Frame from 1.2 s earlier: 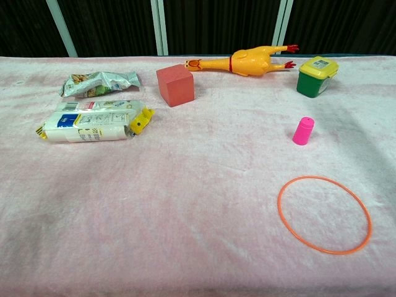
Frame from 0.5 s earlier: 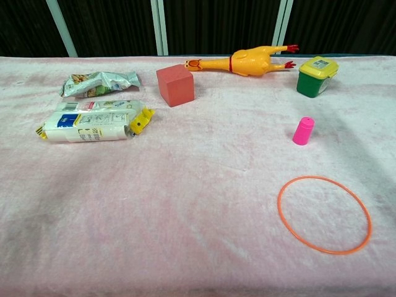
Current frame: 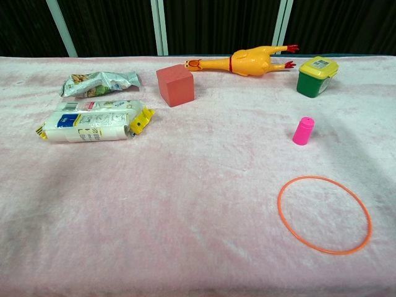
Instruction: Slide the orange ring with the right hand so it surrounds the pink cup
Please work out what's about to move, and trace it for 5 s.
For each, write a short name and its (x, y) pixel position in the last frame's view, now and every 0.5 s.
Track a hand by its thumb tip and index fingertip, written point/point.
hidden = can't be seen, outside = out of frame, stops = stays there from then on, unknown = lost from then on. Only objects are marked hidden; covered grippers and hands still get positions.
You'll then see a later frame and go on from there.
orange ring: (324, 215) (324, 215) (324, 215) (324, 215) (324, 215) (324, 215) (324, 214) (318, 215) (309, 217) (305, 215) (309, 198)
five-fingered robot hand: outside (389, 235)/(338, 164) (366, 246)/(333, 200) (344, 256)/(330, 238) (345, 255)/(337, 242) (344, 257)/(338, 247) (340, 257)/(337, 250) (338, 256)/(336, 251) (337, 256)/(336, 251) (335, 250)/(333, 246) (341, 229)/(338, 225)

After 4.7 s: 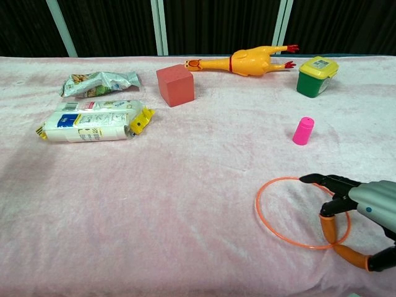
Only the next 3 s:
orange ring: (303, 213) (312, 188) (327, 154) (330, 111) (316, 106) (310, 132) (309, 141)
five-fingered robot hand: (335, 247)/(332, 243) (345, 217)/(343, 213) (360, 178)/(358, 174) (359, 129)/(357, 126) (337, 120)/(337, 117) (330, 162)/(314, 132) (336, 167)/(317, 132)

